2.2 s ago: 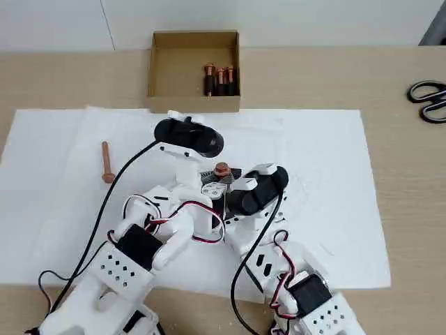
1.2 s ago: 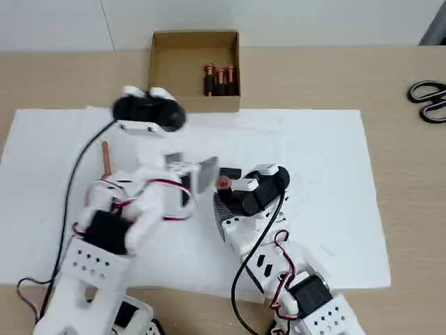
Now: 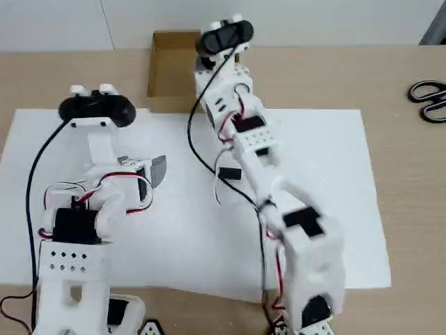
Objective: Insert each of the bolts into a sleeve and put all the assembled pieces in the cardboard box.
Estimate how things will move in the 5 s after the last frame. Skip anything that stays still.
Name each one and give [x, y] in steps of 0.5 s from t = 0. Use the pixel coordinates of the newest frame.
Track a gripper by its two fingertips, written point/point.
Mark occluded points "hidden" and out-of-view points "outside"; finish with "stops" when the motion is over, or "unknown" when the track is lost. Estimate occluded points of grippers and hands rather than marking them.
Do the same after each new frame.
left gripper: [128, 156]/[165, 156] [128, 156]/[165, 156] [128, 156]/[166, 156] [128, 156]/[165, 155] [106, 162]/[143, 160] [79, 170]/[114, 166] [79, 170]/[114, 166] [77, 170]/[113, 166] [71, 172]/[105, 166] [62, 174]/[96, 167] [59, 174]/[91, 167]
right gripper: [200, 59]/[216, 54] [194, 65]/[211, 61] [188, 72]/[206, 68] [190, 58]/[211, 55] [209, 52]/[234, 50] [229, 71]/[254, 70] [233, 92]/[254, 90] [234, 116]/[253, 110] [229, 151]/[243, 135] [227, 173]/[235, 154] [227, 179]/[232, 164]

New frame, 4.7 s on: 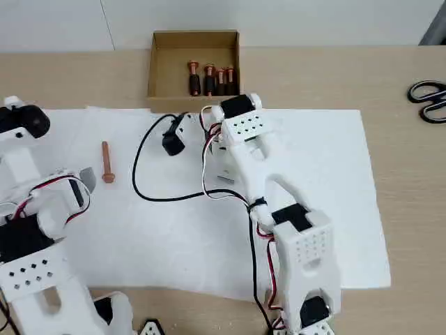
copper bolt: [107, 163] [107, 163] [107, 163] [107, 163] [107, 163] [110, 161] [117, 156] [121, 142] [140, 166] hidden [158, 161]
left gripper: [59, 174]/[91, 167] [59, 174]/[91, 167] [59, 174]/[91, 167] [79, 160]/[112, 157] [89, 157]/[119, 156] [100, 157]/[119, 156] [112, 150]/[124, 150] [117, 134]/[129, 135] [132, 164]/[141, 171] [140, 169]/[147, 179] [146, 161]/[151, 171]
right gripper: [226, 179]/[233, 160] [227, 179]/[231, 167] [232, 172]/[237, 159] [235, 157]/[242, 145] [236, 152]/[245, 141] [237, 152]/[245, 140] [237, 152]/[245, 140] [250, 145]/[260, 134] [264, 138]/[275, 128] [272, 131]/[285, 122] [274, 126]/[288, 118]

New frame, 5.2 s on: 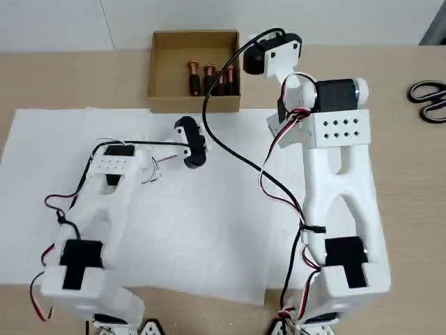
copper bolt: [158, 161] [160, 154] [160, 153] [160, 153] [160, 153] [160, 153] [160, 153] [161, 154] [158, 164] [151, 169] [145, 176]
thin white paper sheet: [169, 200] [169, 200] [169, 200] [169, 200] [169, 200] [169, 200] [169, 200] [169, 201] [160, 205] stops
left gripper: [148, 158]/[153, 170] [146, 147]/[157, 164] [136, 135]/[157, 144] [136, 140]/[160, 136] [141, 150]/[165, 130] [142, 160]/[160, 132] [140, 171]/[150, 139] [140, 173]/[147, 144] [140, 170]/[148, 151] [135, 166]/[145, 154] [133, 168]/[144, 160]

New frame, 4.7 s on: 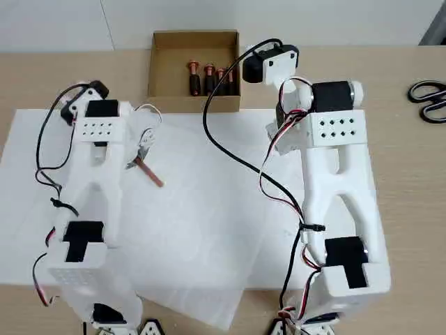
copper bolt: [148, 171] [144, 179] [140, 186] [137, 191] [140, 185] [135, 178] [124, 163] [118, 145] [137, 139] [168, 139] [182, 145]
black sleeve: hidden hidden hidden hidden hidden hidden [304, 151] [304, 175] hidden [246, 188] [234, 192]
left gripper: [132, 165]/[144, 155] [133, 170]/[145, 164] [134, 175]/[146, 173] [135, 177]/[147, 178] [139, 168]/[152, 170] [134, 156]/[147, 158] [121, 141]/[135, 142] [106, 129]/[121, 125] [119, 124]/[133, 118] [152, 124]/[166, 119] [166, 130]/[181, 125]
right gripper: [274, 131]/[288, 124] [274, 131]/[288, 124] [274, 131]/[288, 124] [274, 131]/[288, 123] [275, 130]/[289, 122] [286, 138]/[301, 129] [295, 158]/[314, 148] [282, 182]/[301, 173] [254, 191]/[272, 183] [238, 192]/[256, 184] [226, 197]/[243, 187]

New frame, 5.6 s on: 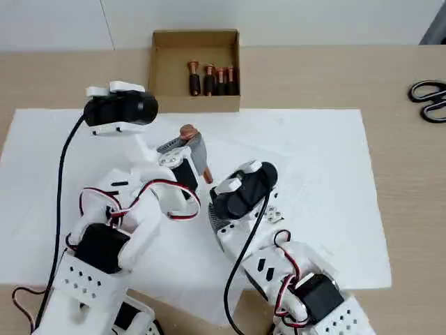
copper bolt: [198, 153] [203, 159] [208, 165] [212, 176] [215, 181] [215, 184] [216, 188] [220, 194] [224, 196] hidden hidden
black sleeve: [220, 196] [220, 197] [221, 197] [221, 198] [221, 198] [220, 200] [220, 200] [222, 200] [224, 199] [240, 159] hidden
left gripper: [184, 137]/[199, 133] [190, 142]/[204, 137] [196, 148]/[210, 144] [202, 162]/[216, 160] [204, 168]/[219, 167] [204, 171]/[219, 171] [204, 176]/[220, 177] [202, 179]/[227, 182] [176, 172]/[210, 173] [134, 172]/[171, 173] [117, 178]/[155, 180]
right gripper: [211, 203]/[228, 192] [211, 203]/[228, 192] [212, 203]/[228, 192] [212, 204]/[229, 193] [211, 204]/[228, 193] [210, 206]/[227, 195] [211, 206]/[227, 195] [212, 205]/[229, 194] [214, 203]/[231, 192] [230, 164]/[247, 155] [226, 128]/[243, 120]

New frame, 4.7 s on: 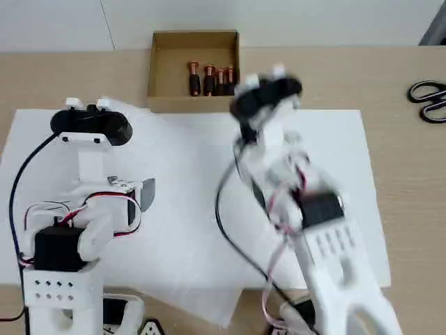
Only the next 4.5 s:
black sleeve: [249, 133] hidden hidden hidden hidden [185, 87] stops
left gripper: [117, 176]/[155, 178] [118, 180]/[155, 182] [118, 184]/[156, 186] [119, 188]/[156, 191] [115, 183]/[153, 186] [93, 191]/[138, 193] [75, 216]/[125, 217] [84, 218]/[131, 219] [98, 210]/[142, 212] [117, 202]/[157, 204]
right gripper: [239, 140]/[256, 131] [217, 121]/[235, 113] [195, 102]/[213, 95] [173, 84]/[191, 77] [183, 54]/[208, 46] [223, 13]/[260, 6] [286, 59]/[338, 52] [322, 167]/[372, 156] [308, 202]/[349, 197] [298, 200]/[334, 195]

